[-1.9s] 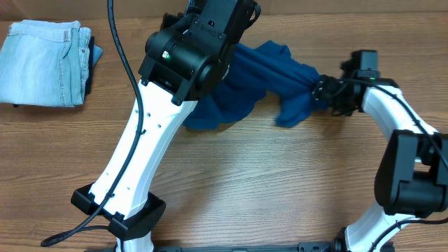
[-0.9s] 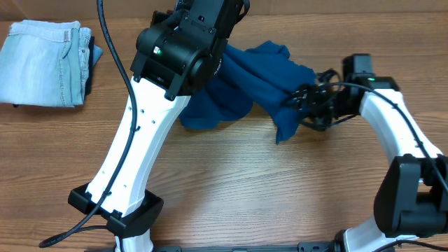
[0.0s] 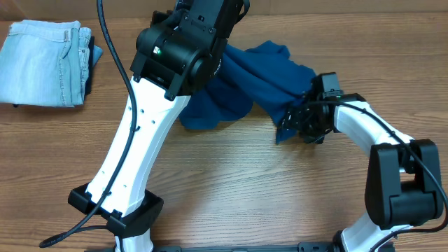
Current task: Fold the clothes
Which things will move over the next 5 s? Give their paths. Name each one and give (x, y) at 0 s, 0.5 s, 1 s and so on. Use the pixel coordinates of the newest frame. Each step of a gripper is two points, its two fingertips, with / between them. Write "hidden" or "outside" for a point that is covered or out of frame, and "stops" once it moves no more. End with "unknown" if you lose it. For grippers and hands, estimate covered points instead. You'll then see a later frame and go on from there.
dark blue polo shirt: (242, 84) (242, 84) (245, 84) (246, 85) (246, 85) (246, 85) (244, 84) (240, 77) (254, 61) (264, 50) (259, 57)
robot's left gripper: (165, 25)/(165, 25) (165, 25)/(165, 25) (165, 24)/(165, 25) (164, 24)/(166, 25) (164, 24)/(166, 25) (164, 24)/(166, 24) (164, 24)/(166, 24) (161, 21)/(163, 22) (144, 9)/(146, 10) outside outside
robot's right gripper: (280, 125)/(301, 135) (275, 129)/(296, 136) (262, 130)/(287, 130) (266, 131)/(289, 130) (274, 128)/(291, 128) (278, 132)/(291, 131) (289, 136)/(289, 136) (314, 84)/(314, 84) (365, 37)/(365, 37) outside outside

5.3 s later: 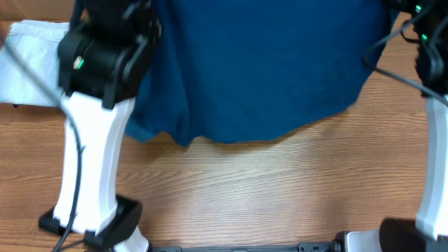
dark blue polo shirt: (255, 62) (255, 34) (255, 14) (250, 45) (242, 80) (249, 24) (274, 21) (251, 87) (257, 92) (264, 96) (265, 97)
robot's left gripper: outside outside outside outside outside outside outside (117, 35)/(131, 39) (135, 43)/(154, 47) (187, 63)/(201, 66) (210, 70)/(219, 73)
robot's right gripper: outside outside outside outside outside outside outside (367, 67)/(370, 68) (355, 68)/(380, 76) (329, 80)/(341, 86) (284, 90)/(289, 91)

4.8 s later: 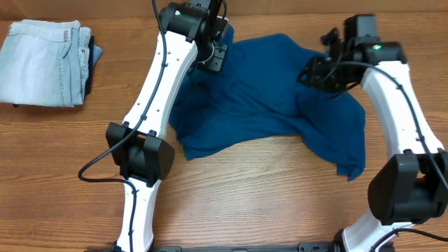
dark blue polo shirt: (265, 97) (265, 97) (265, 97) (251, 89) (245, 87) (245, 87) (245, 87) (245, 87) (256, 86) (274, 84) (281, 83)
robot's left gripper: (204, 63)/(217, 67) (218, 85)/(221, 85) (217, 90)/(218, 90) (175, 69)/(177, 69) (161, 41)/(168, 41) (188, 41)/(197, 42) (192, 15)/(209, 19) (184, 21)/(203, 24) (183, 20)/(202, 24) (180, 20)/(201, 24) (175, 28)/(201, 31)
robot's right gripper: (296, 80)/(307, 83) (284, 91)/(289, 92) (284, 94)/(289, 95) (285, 96)/(289, 97) (288, 105)/(293, 106) (299, 98)/(303, 99) (308, 70)/(309, 70) (305, 82)/(305, 82) (305, 73)/(306, 73) (345, 58)/(353, 64) (293, 70)/(305, 77)

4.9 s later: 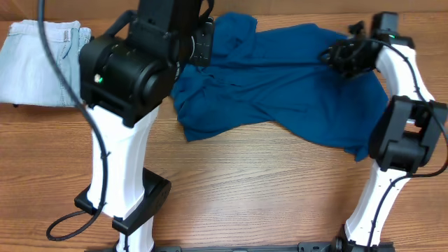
dark blue polo shirt: (281, 83) (281, 83) (281, 83) (281, 83) (281, 83) (281, 83) (281, 84) (281, 85) (281, 87) (278, 92) (276, 95)
robot's left gripper: (176, 24)/(201, 28) (123, 39)/(151, 33) (168, 79)/(187, 76) (199, 106)/(213, 104) (201, 96)/(215, 95) (203, 108)/(215, 107) (222, 109)/(225, 109) (214, 121)/(214, 121) (221, 138)/(222, 138) (209, 154)/(209, 154) (198, 146)/(207, 147)
robot's right gripper: (313, 60)/(323, 68) (232, 98)/(245, 98) (272, 57)/(296, 57) (318, 40)/(344, 47) (318, 42)/(344, 48) (318, 44)/(344, 51) (318, 44)/(343, 51) (318, 45)/(343, 51) (319, 44)/(344, 51) (321, 45)/(347, 51) (322, 45)/(350, 52)

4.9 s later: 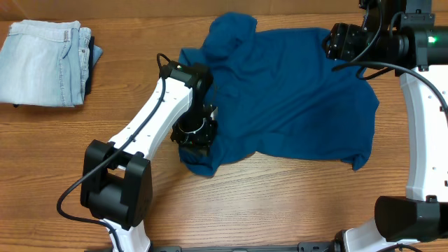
robot's left gripper: (199, 154)/(207, 154) (197, 94)/(203, 94) (197, 104)/(201, 104) (190, 98)/(194, 98) (173, 98)/(175, 98) (174, 98)/(175, 98) (169, 100)/(170, 100) (162, 100)/(163, 100) (187, 64)/(190, 64) (211, 90)/(212, 90) (213, 80)/(215, 80)
robot's right gripper: (322, 45)/(349, 51) (321, 76)/(339, 84) (322, 106)/(330, 111) (335, 103)/(343, 109) (337, 102)/(346, 108) (343, 109)/(346, 111) (351, 111)/(354, 113) (365, 109)/(376, 118) (360, 94)/(366, 99) (327, 92)/(328, 93) (325, 90)/(326, 91)

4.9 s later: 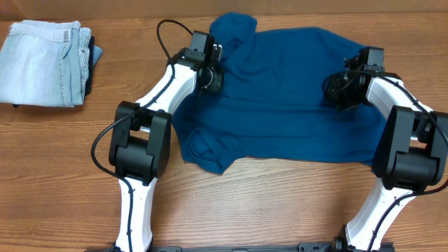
robot's left gripper: (213, 81)/(215, 81) (206, 69)/(208, 69) (187, 52)/(189, 52) (196, 55)/(201, 55) (171, 67)/(180, 68) (173, 103)/(185, 105) (186, 138)/(199, 139) (185, 139)/(198, 139) (188, 155)/(188, 155) (184, 167)/(184, 167) (177, 183)/(179, 183)
robot's right gripper: (325, 93)/(326, 94) (330, 76)/(331, 77) (338, 72)/(351, 79) (340, 71)/(356, 81) (351, 78)/(371, 90) (351, 83)/(372, 96) stops

